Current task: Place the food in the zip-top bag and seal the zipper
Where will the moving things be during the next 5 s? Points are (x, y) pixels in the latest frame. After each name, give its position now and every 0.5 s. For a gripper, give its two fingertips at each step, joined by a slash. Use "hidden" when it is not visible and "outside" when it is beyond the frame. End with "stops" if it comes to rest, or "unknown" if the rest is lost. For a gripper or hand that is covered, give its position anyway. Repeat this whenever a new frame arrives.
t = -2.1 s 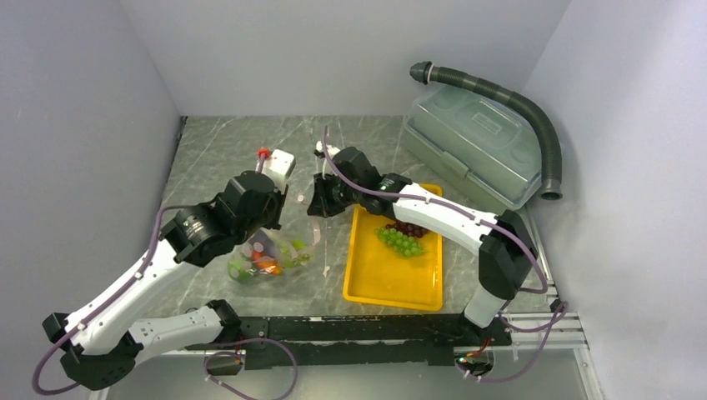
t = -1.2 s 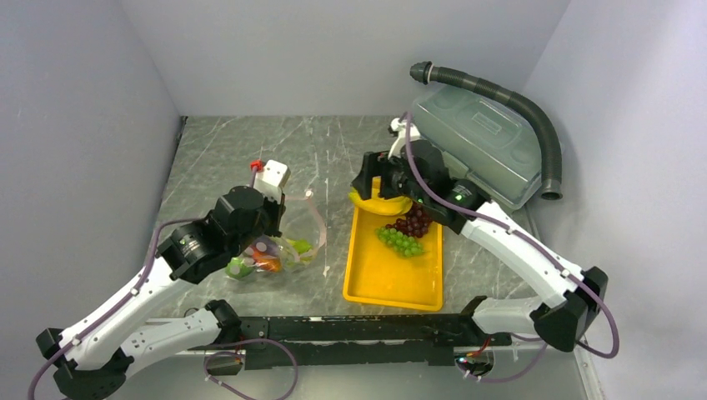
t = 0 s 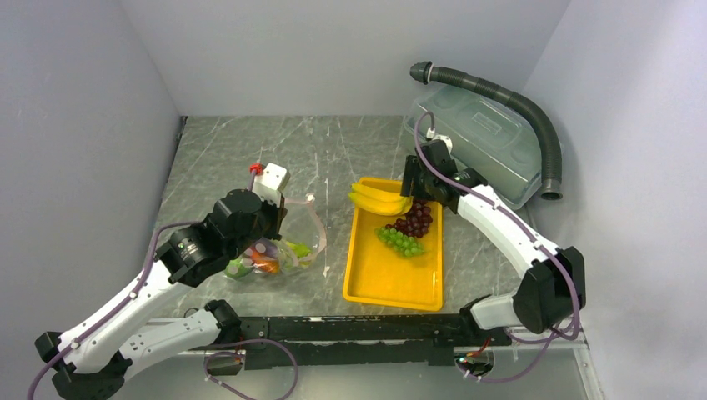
clear zip-top bag of toy food: (277, 241) (277, 241) (277, 241) (277, 241) (276, 242) (277, 240) (278, 237) (279, 232) (286, 222) (287, 224) (284, 229)
yellow banana bunch: (380, 201) (380, 201) (380, 197) (369, 197) (354, 199) (334, 212) (312, 219) (300, 224) (305, 215) (309, 207) (306, 207)
robot's left gripper: (286, 210)/(286, 210) (286, 210)/(286, 210) (286, 210)/(286, 210) (287, 210)/(287, 210) (290, 206)/(290, 206) (296, 205)/(296, 205) (298, 207)/(298, 207) (300, 208)/(300, 208) (301, 210)/(301, 210) (307, 211)/(307, 211) (314, 213)/(314, 213)
robot's right gripper: (405, 190)/(427, 193) (404, 197)/(416, 198) (410, 195)/(412, 195) (398, 186)/(401, 186) (391, 189)/(393, 188) (368, 197)/(371, 195) (345, 204)/(347, 202) (324, 214)/(327, 212) (331, 209)/(334, 208) (333, 202)/(336, 202) (316, 197)/(319, 197)

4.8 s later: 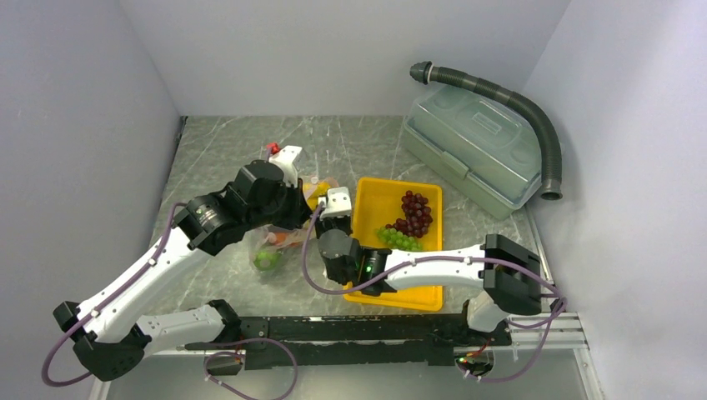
clear zip-top bag of toy food: (287, 227) (285, 232) (299, 240) (296, 241) (296, 241) (294, 240) (293, 240) stops
yellow banana bunch: (312, 203) (302, 213) (302, 225) (304, 230) (304, 230) (303, 230) stops
green grape bunch: (401, 241) (401, 241) hidden hidden (401, 241) (401, 241) (401, 244) (404, 243) (397, 228) (364, 230) (332, 240)
robot's left gripper: (312, 214)/(312, 214) (309, 211)/(309, 211) (301, 207)/(301, 207) (298, 204)/(298, 204) (299, 204)/(299, 204) (300, 205)/(300, 205) (299, 205)/(299, 205) (299, 206)/(299, 206) (299, 206)/(299, 206) (301, 207)/(301, 207) (304, 209)/(304, 209)
robot's right gripper: (325, 200)/(328, 199) (309, 203)/(323, 200) (313, 205)/(335, 198) (344, 201)/(369, 195) (386, 212)/(414, 208) (390, 239)/(417, 235) (392, 245)/(407, 242) (399, 242)/(402, 241) (391, 225)/(394, 225) (359, 227)/(362, 225) (329, 239)/(331, 237)

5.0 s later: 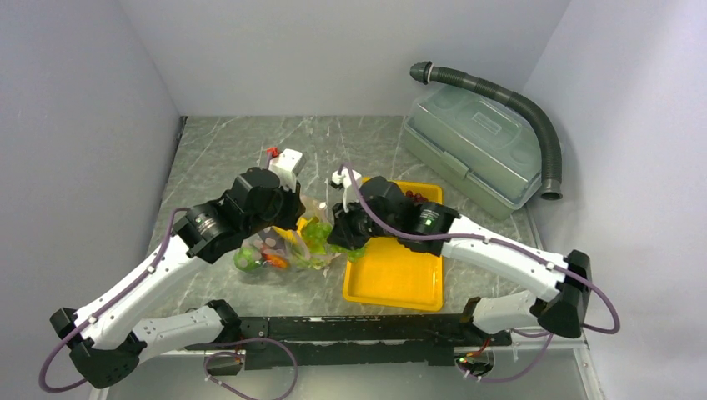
clear zip-top bag of toy food: (287, 240) (286, 238) (289, 234) (294, 230) (299, 226) (307, 224) (306, 231) (301, 235) stops
yellow banana bunch: (297, 231) (297, 228) (300, 223) (304, 216) (309, 210) (312, 210) (314, 218) (315, 224) stops
green grape bunch: (333, 240) (323, 245) (312, 247) (315, 243) (319, 239) (326, 238) (319, 241) (315, 247) (313, 247) stops
robot's right gripper: (330, 238)/(332, 236) (314, 244)/(317, 242) (298, 247)/(300, 245) (301, 231)/(304, 230) (302, 220)/(305, 219) (302, 218)/(318, 215) (315, 218)/(336, 212) (360, 206)/(382, 202) (398, 197)/(423, 198) (405, 206)/(431, 209) (405, 214)/(428, 217)

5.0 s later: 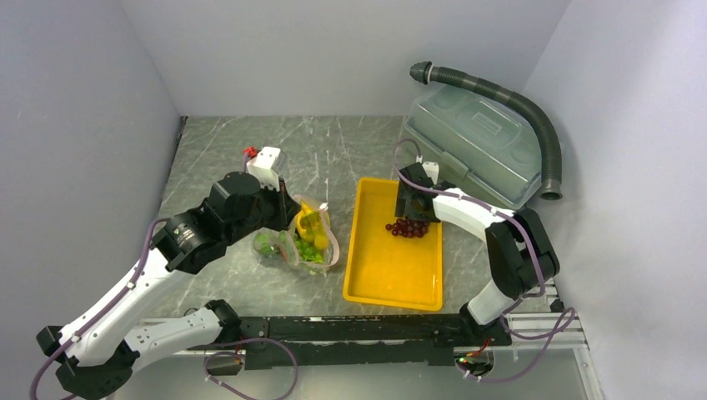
clear zip-top bag of toy food: (297, 235) (297, 235) (297, 235) (298, 235) (298, 235) (298, 235) (298, 235) (298, 235) (297, 235) (302, 230) (308, 222)
green grape bunch: (309, 250) (309, 250) (310, 250) (311, 250) (312, 250) (312, 250) (312, 250) (311, 250) (291, 244) hidden (313, 242)
dark red grape bunch: (412, 215) (410, 217) (406, 211) (400, 203) (375, 208) (348, 212) (325, 215) (320, 233) (313, 249) (302, 243) (301, 234)
robot's right gripper: (404, 214)/(428, 217) (414, 215)/(415, 215) (413, 205)/(415, 205) (405, 199)/(407, 199) (382, 207)/(383, 206) (356, 205)/(358, 204) (331, 212)/(332, 211) (323, 237)/(324, 235) (314, 252)/(315, 251) (298, 235)/(300, 233) (295, 220)/(296, 219)

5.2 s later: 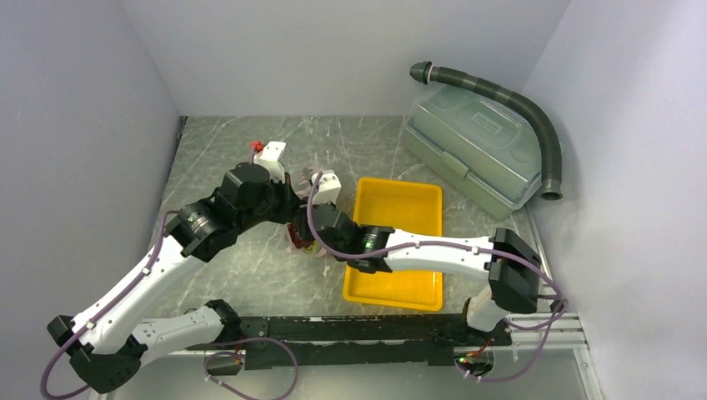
clear zip-top bag of toy food: (310, 217) (299, 229) (292, 243) (296, 245) (296, 242) (296, 242) (295, 238) (296, 226) (297, 207) (301, 219) (298, 219)
yellow banana bunch: hidden hidden (297, 216) (299, 219) (302, 218) (302, 218) (299, 215) (294, 205) (291, 191) (298, 198) (300, 196)
green grape bunch: (313, 242) (302, 245) (294, 251) (291, 256) (287, 253) (286, 252) (283, 248) (290, 242) (310, 233) (299, 246) (292, 245)
dark red grape bunch: (304, 229) (310, 225) (316, 227) (317, 236) (316, 236) (315, 237) (312, 235) (306, 227) (294, 214) (301, 217) (303, 221)
robot's left gripper: (303, 204)/(303, 204) (296, 204)/(296, 204) (296, 205)/(296, 205) (297, 206)/(297, 206) (297, 206)/(297, 206) (297, 206)/(297, 206) (296, 206)/(296, 206) (279, 203)/(279, 203) (271, 199)/(271, 199) (282, 199)/(282, 199) (289, 197)/(289, 197)
robot's right gripper: (297, 213)/(299, 213) (293, 213)/(305, 210) (303, 200)/(322, 195) (327, 200)/(346, 195) (336, 227)/(350, 222) (335, 241)/(344, 239) (334, 243)/(334, 242) (328, 206)/(328, 206) (311, 185)/(311, 184) (322, 189)/(322, 189) (309, 200)/(309, 200)

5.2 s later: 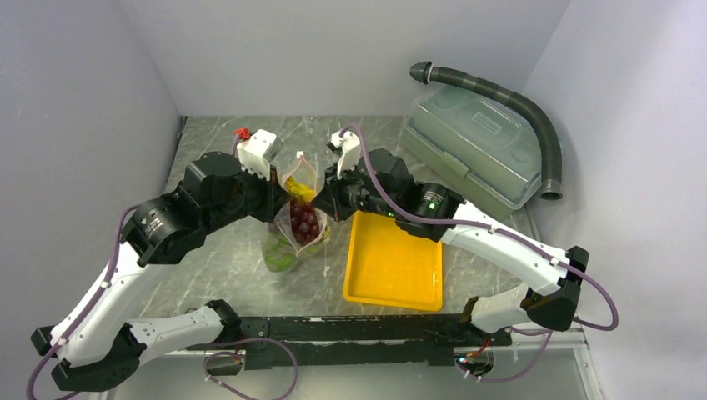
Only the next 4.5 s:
clear zip-top bag of toy food: (298, 219) (301, 242) (299, 262) (297, 267) (297, 269) (296, 270) (295, 272) (296, 277) (289, 289) (282, 296)
yellow banana bunch: (302, 196) (310, 221) (323, 254) (324, 256) (320, 260) (319, 261) (318, 262) (317, 266) (315, 278) (311, 281)
green grape bunch: (289, 243) (303, 261) hidden hidden hidden hidden hidden hidden hidden hidden
dark red grape bunch: (304, 222) (302, 243) (287, 266) (287, 272) (287, 274) (286, 273) (286, 275) (288, 284) (279, 292) (266, 300)
robot's left gripper: (291, 196)/(291, 196) (290, 213)/(290, 213) (291, 227)/(291, 227) (293, 234)/(293, 234) (294, 233)/(294, 233) (294, 233)/(294, 233) (294, 234)/(294, 234) (281, 244)/(285, 256) (286, 239)/(294, 273) (297, 232)/(302, 269)
robot's right gripper: (313, 202)/(313, 202) (321, 215)/(331, 203) (346, 230)/(355, 204) (348, 269)/(344, 233) (326, 280)/(319, 250) (319, 268)/(316, 249) (314, 256)/(313, 253) (320, 252)/(319, 249) (307, 258)/(306, 255) (294, 258)/(293, 255)

